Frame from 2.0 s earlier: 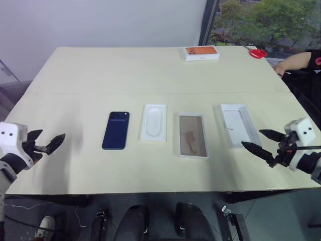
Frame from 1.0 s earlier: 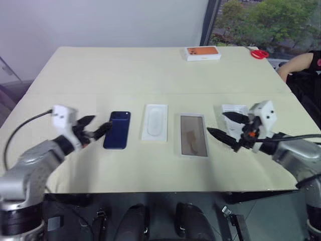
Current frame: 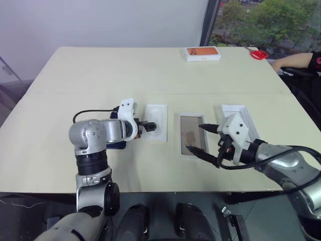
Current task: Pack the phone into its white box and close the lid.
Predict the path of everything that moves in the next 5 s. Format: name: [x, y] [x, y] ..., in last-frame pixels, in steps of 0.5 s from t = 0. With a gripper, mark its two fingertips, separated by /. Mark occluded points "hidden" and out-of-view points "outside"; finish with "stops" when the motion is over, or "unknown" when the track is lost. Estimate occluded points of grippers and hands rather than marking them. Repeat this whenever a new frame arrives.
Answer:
white insert tray: [154, 123] [156, 118] [157, 111] [184, 125] [198, 132] [197, 135] [197, 137] [194, 135] [192, 131] stops
left gripper: [152, 127]/[156, 126] [152, 124]/[155, 123] [150, 121]/[151, 119] [176, 133]/[177, 131] [184, 138]/[186, 138] [165, 133]/[169, 141] [145, 128]/[152, 144] [140, 132]/[147, 149] [130, 127]/[140, 142] [84, 130]/[101, 132] [102, 139]/[112, 136]
right gripper: [199, 126]/[186, 146] [204, 131]/[191, 151] [206, 134]/[194, 153] [216, 130]/[203, 149] [222, 129]/[209, 146] [211, 128]/[203, 138] [199, 126]/[196, 130] [193, 121]/[192, 123] [194, 119]/[193, 121] [150, 123]/[149, 125] [129, 136]/[128, 138]

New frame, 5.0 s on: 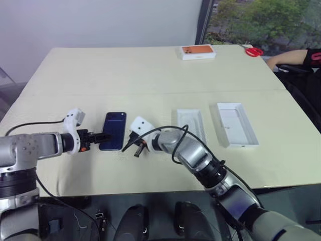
dark blue phone: [113, 131] [119, 128] [118, 127] [119, 123] [151, 110] [172, 117] [197, 120] [203, 126] [199, 129] [199, 131] [200, 132]
white insert tray: [191, 130] [193, 131] [191, 130] [191, 130] [197, 131] [196, 131] [196, 131] [197, 131] [199, 132] stops
white box base with brown interior: [191, 131] [193, 132] [191, 131] [191, 131] [197, 132] [196, 132] [196, 132] [197, 132] [199, 133] stops
white box lid with blue phone picture: [237, 125] [238, 125] [237, 125] [236, 124] [242, 127] [242, 127] [242, 127] [243, 127] stops
left gripper: [102, 139]/[112, 136] [114, 139]/[123, 135] [119, 138]/[126, 134] [117, 139]/[119, 137] [149, 129]/[151, 127] [171, 131]/[173, 129] [195, 134]/[197, 132] [201, 138]/[203, 136] [197, 137]/[200, 134] [180, 132]/[194, 125] [166, 130]/[175, 129]
right gripper: [129, 136]/[128, 138] [126, 135]/[125, 137] [125, 136]/[124, 138] [134, 134]/[133, 136] [180, 118]/[179, 120] [226, 127]/[225, 128] [234, 129]/[233, 130] [234, 129]/[233, 130] [234, 128]/[233, 130] [232, 126]/[231, 128] [226, 127]/[225, 129]

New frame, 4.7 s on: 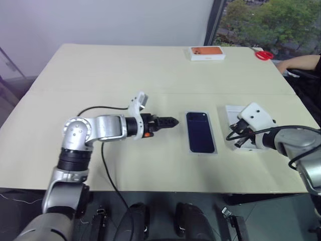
dark blue phone: [200, 132] [200, 132] [199, 132] [199, 132] [198, 134] [198, 135] [198, 137] [199, 138] [198, 138] [195, 137] [194, 137]
white insert tray: [200, 132] [200, 132] [200, 132] [199, 132] [198, 134] [198, 135] [198, 137] [199, 138] [198, 138] [195, 137] [194, 137]
white box base with brown interior: [200, 133] [200, 133] [200, 133] [199, 133] [198, 135] [198, 136] [199, 138] [199, 139] [198, 139] [195, 138] [194, 138]
white box lid with blue phone picture: [244, 128] [244, 128] [244, 128] [244, 128] [244, 128] [244, 127] [243, 127] [244, 127] [243, 127] [235, 117] [193, 112]
left gripper: [166, 124]/[179, 122] [166, 134]/[172, 133] [172, 143]/[173, 142] [184, 150]/[185, 149] [184, 154]/[185, 153] [182, 154]/[183, 153] [179, 155]/[180, 154] [170, 149]/[171, 148] [166, 147]/[167, 146] [162, 143]/[163, 142] [147, 131]/[148, 130]
right gripper: [230, 126]/[229, 127] [224, 129]/[223, 130] [218, 135]/[217, 137] [213, 145]/[212, 146] [215, 147]/[214, 149] [221, 146]/[216, 152] [226, 145]/[218, 156] [233, 134]/[220, 145] [233, 135]/[224, 134] [227, 126]/[223, 125] [188, 119]/[185, 118]

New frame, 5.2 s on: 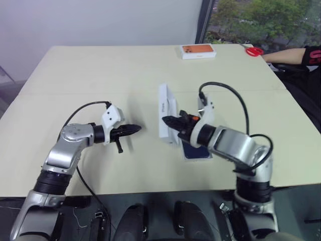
white box base with brown interior: [194, 138] [194, 138] [195, 138] [194, 138] [195, 139] [196, 139] [197, 139] [197, 139] [198, 139] [201, 138] hidden
white box lid with blue phone picture: [169, 114] [169, 127] [178, 131] [191, 134] [194, 136] [195, 136] [196, 137] [197, 137] [197, 136] [200, 136] [202, 136]
left gripper: [141, 128]/[142, 127] [153, 132]/[154, 130] [170, 133]/[171, 132] [180, 134]/[181, 133] [158, 129]/[159, 127] [169, 136]/[170, 135] [180, 143]/[181, 142] [180, 142]/[181, 141] [181, 142]/[182, 141] [184, 140]/[185, 139] [185, 140]/[186, 139]
right gripper: [165, 120]/[162, 118] [175, 133]/[167, 124] [204, 124]/[190, 112] [225, 117]/[209, 110] [223, 118]/[217, 127] [218, 126]/[215, 132] [213, 135]/[212, 137] [212, 134]/[211, 136] [212, 134]/[211, 136] [214, 134]/[213, 136] [215, 136]/[214, 138]

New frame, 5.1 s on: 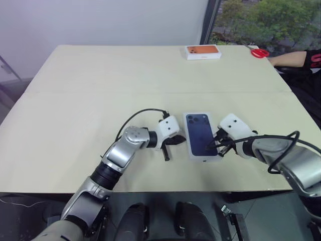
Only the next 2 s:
left gripper: [186, 140]/[187, 139] [185, 108]/[186, 107] [195, 122]/[196, 121] [160, 123]/[161, 122] [125, 123]/[126, 122]
right gripper: [216, 137]/[215, 138] [230, 134]/[229, 135] [211, 156]/[210, 157] [218, 139]/[217, 140] [224, 122]/[223, 123]

